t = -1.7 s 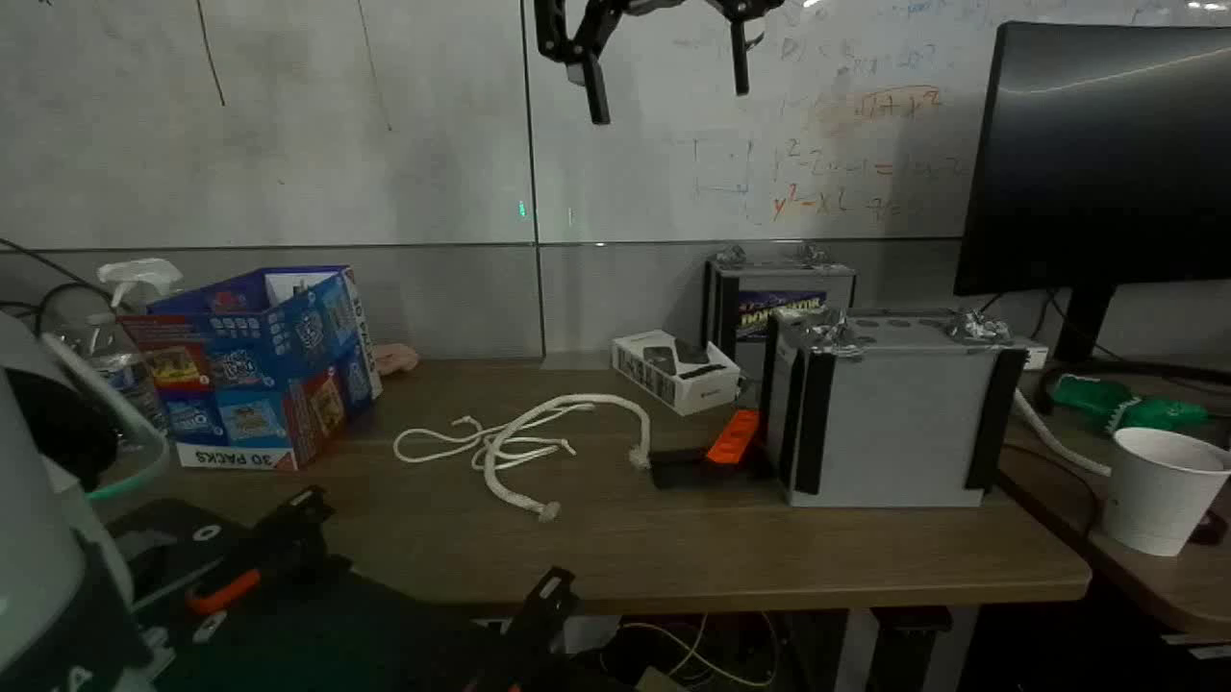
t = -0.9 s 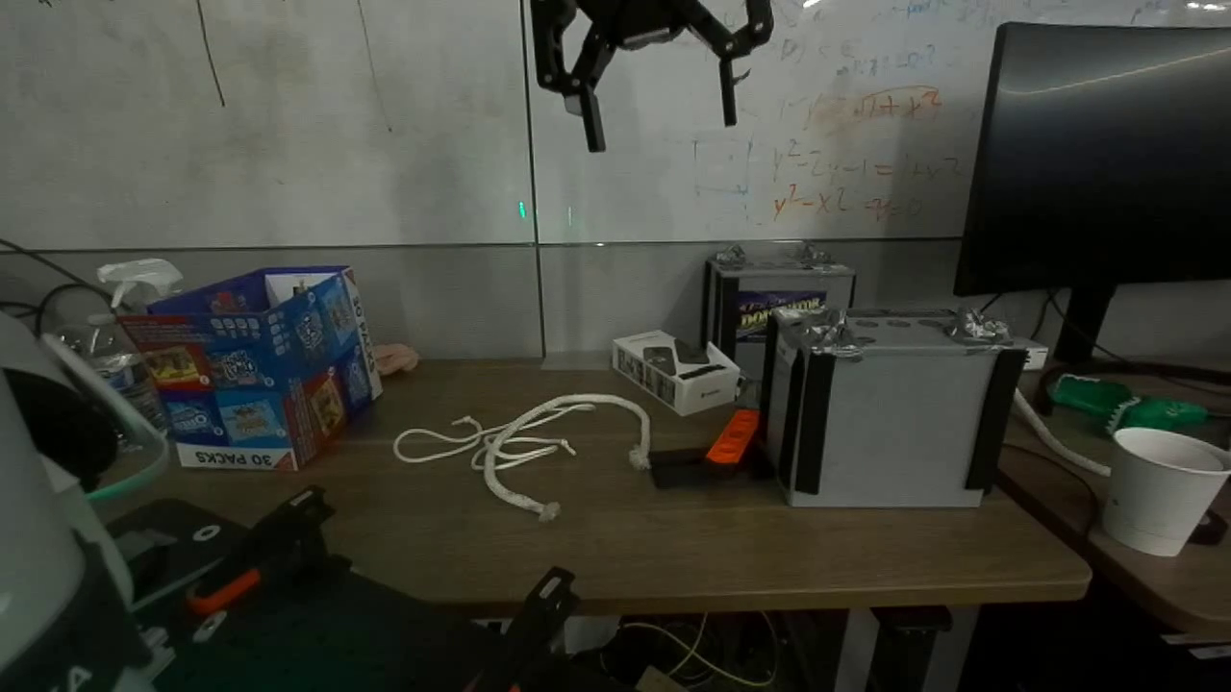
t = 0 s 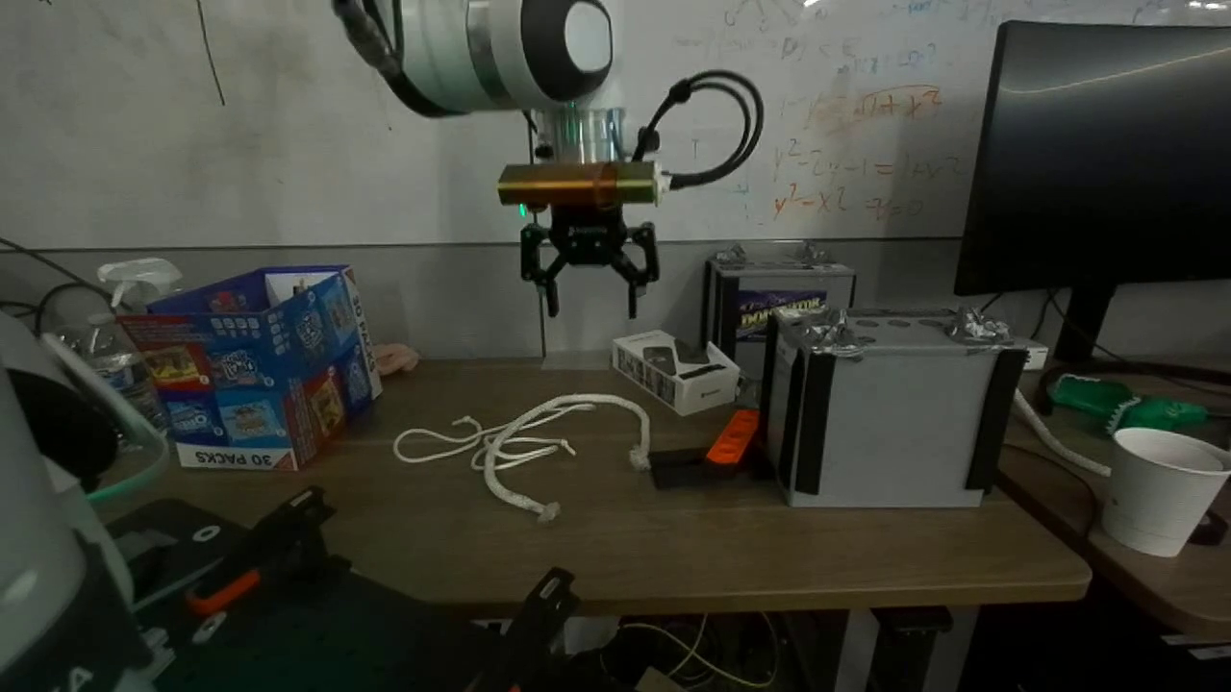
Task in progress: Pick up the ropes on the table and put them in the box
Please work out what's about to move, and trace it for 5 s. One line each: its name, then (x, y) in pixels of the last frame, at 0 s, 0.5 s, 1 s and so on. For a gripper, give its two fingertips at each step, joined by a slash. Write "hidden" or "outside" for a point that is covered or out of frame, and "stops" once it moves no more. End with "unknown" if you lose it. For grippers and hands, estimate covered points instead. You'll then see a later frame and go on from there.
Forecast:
gripper: (631, 315)/(558, 315) (613, 374)/(549, 372) (609, 407)/(548, 406) (576, 410)/(517, 406) (540, 421)/(486, 407) (535, 435)/(485, 421) (530, 441)/(481, 430) (532, 437)/(485, 427) (542, 433)/(493, 425) (542, 437)/(492, 429) (532, 434)/(507, 430)

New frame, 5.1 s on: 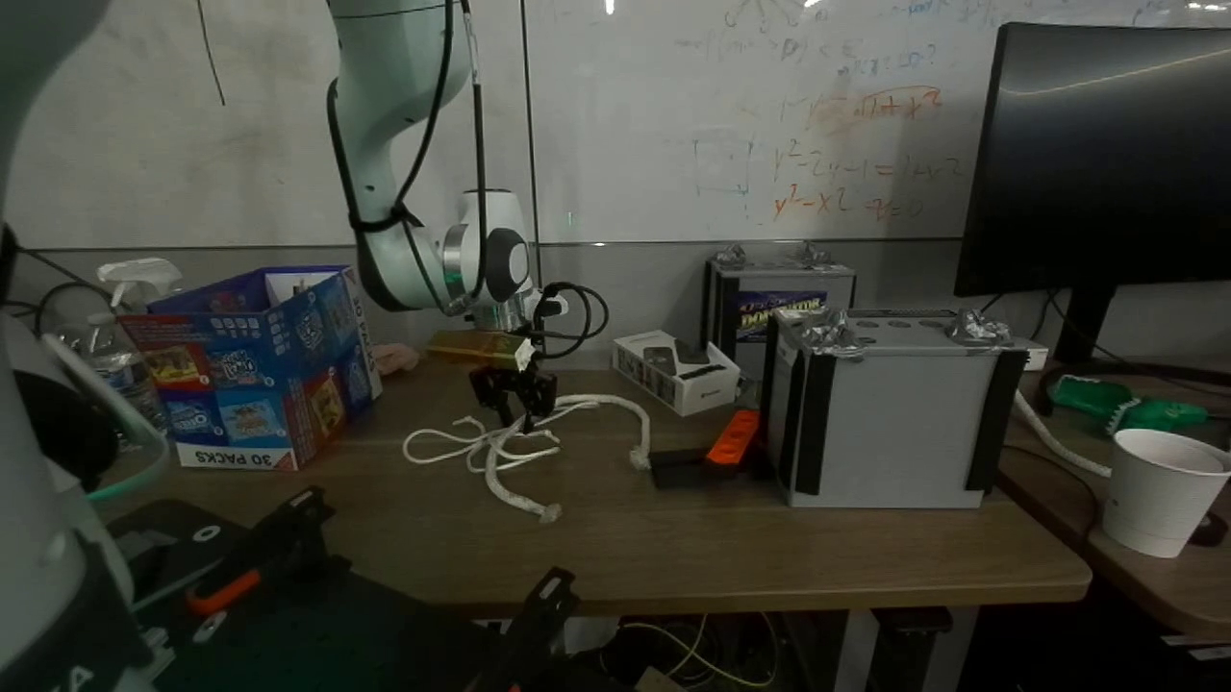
thick white rope: (552, 444) (554, 441) (520, 397) (483, 349) (395, 233) (333, 125) (314, 91) (274, 96) (224, 115) (194, 164) (239, 195)
thin white rope: (492, 440) (496, 439) (485, 394) (471, 346) (390, 255) (300, 178) (286, 145) (252, 150) (215, 165) (200, 207) (240, 241)
gripper: (530, 433)/(509, 431) (529, 434)/(523, 433) (530, 375)/(523, 375) (470, 270)/(463, 271) (388, 133)/(381, 134) (303, 5)/(298, 6) outside outside (183, 1)/outside (163, 75)/(159, 73) (245, 124)/(242, 123)

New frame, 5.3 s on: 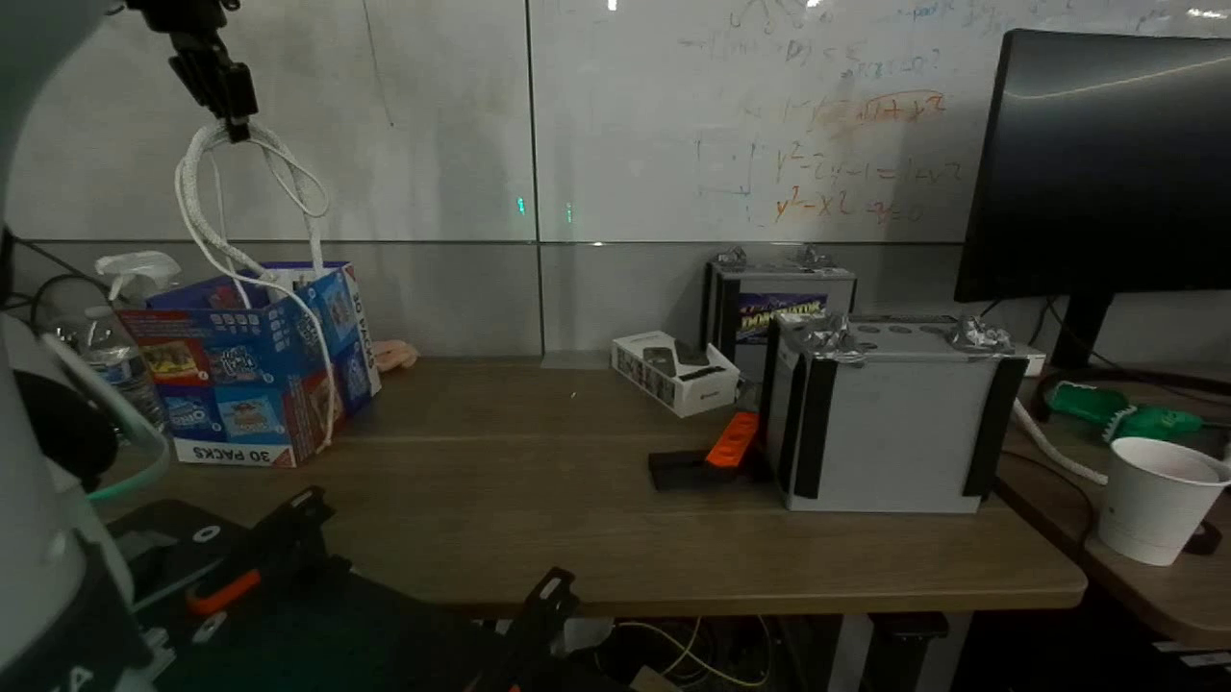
thick white rope: (248, 211) (212, 236) hidden hidden hidden hidden hidden hidden hidden hidden hidden
thin white rope: (252, 254) (239, 278) (302, 354) stops
gripper: (246, 141)/(241, 140) (202, 169)/(196, 168) (232, 174)/(207, 173) (313, 175)/(278, 170) (399, 227)/(382, 211) (413, 308)/(420, 280) (353, 364)/(380, 334) (316, 379)/(346, 350) (307, 392)/(333, 361) (314, 389)/(338, 357) (322, 388)/(337, 365)

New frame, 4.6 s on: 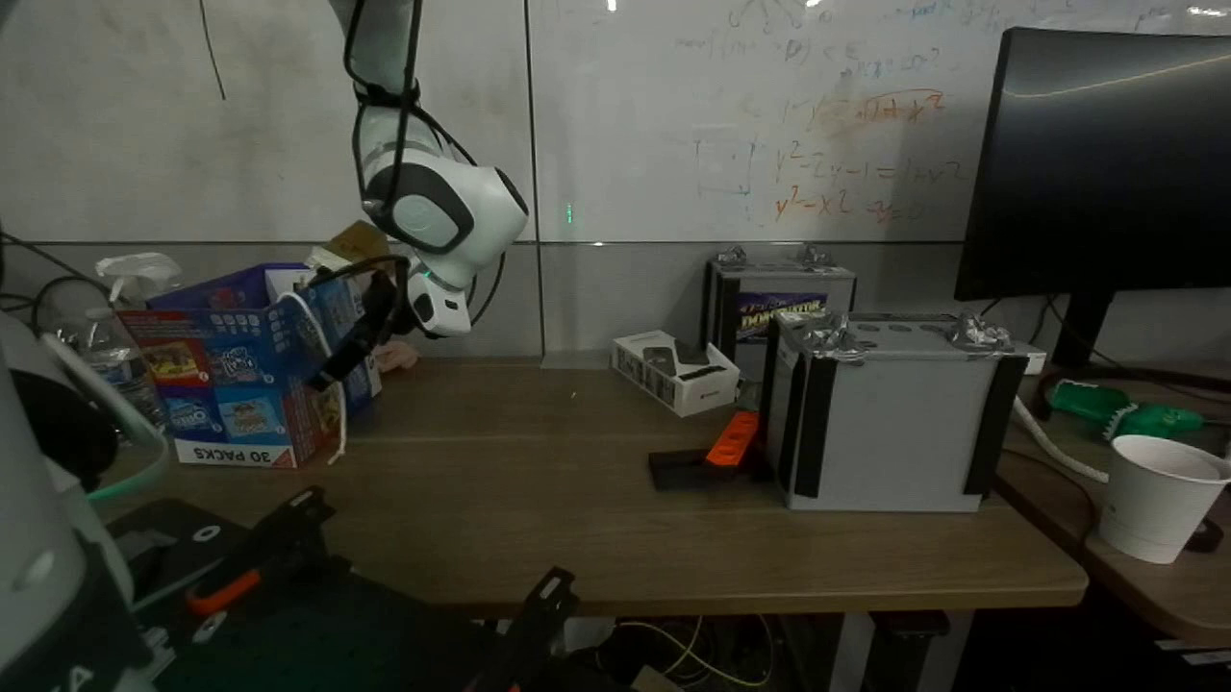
thin white rope: (312, 356) (312, 355) (312, 354) (310, 351) (279, 312) (249, 273) (224, 253) (206, 261) hidden hidden hidden
gripper: (316, 389)/(339, 357) (323, 386)/(334, 367) (319, 381)/(321, 377) (308, 374)/(310, 369) (209, 326)/(209, 322) (204, 239)/(203, 237) (233, 175)/(230, 174) (198, 195)/(194, 194) (211, 226)/(206, 225) (262, 229)/(228, 230) (358, 209)/(296, 228)

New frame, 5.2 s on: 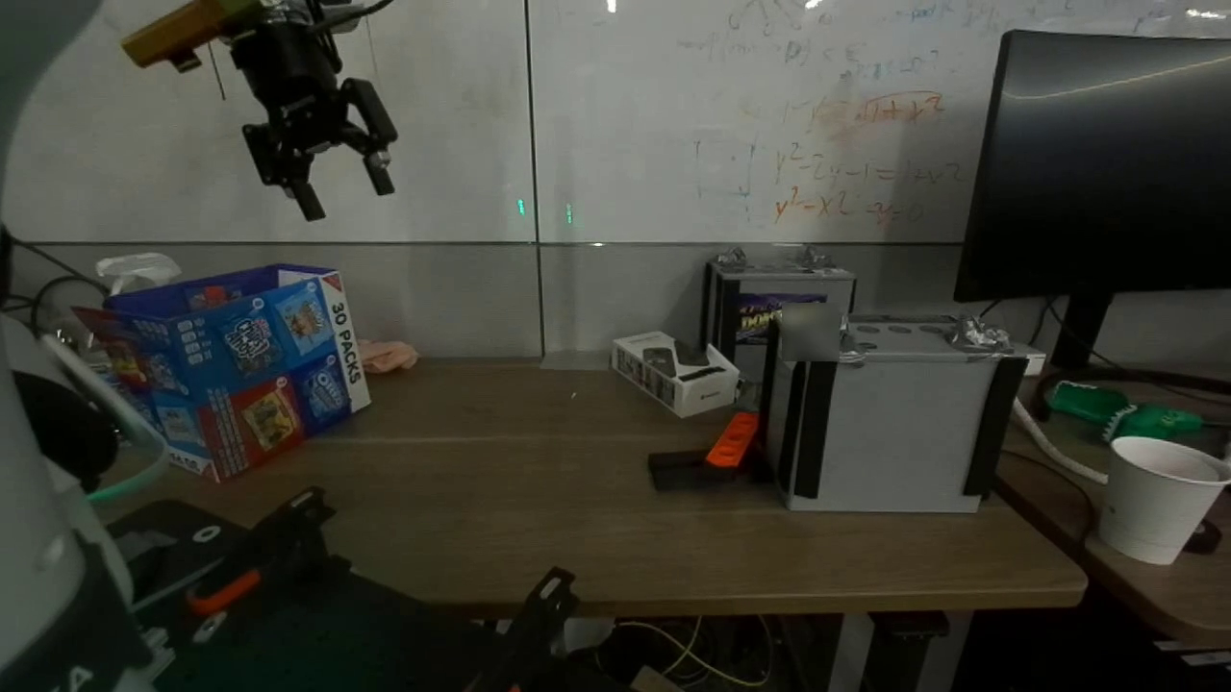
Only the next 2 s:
gripper: (388, 191)/(323, 216) (435, 141)/(368, 170) (450, 19)/(370, 52) outside outside/(266, 2)

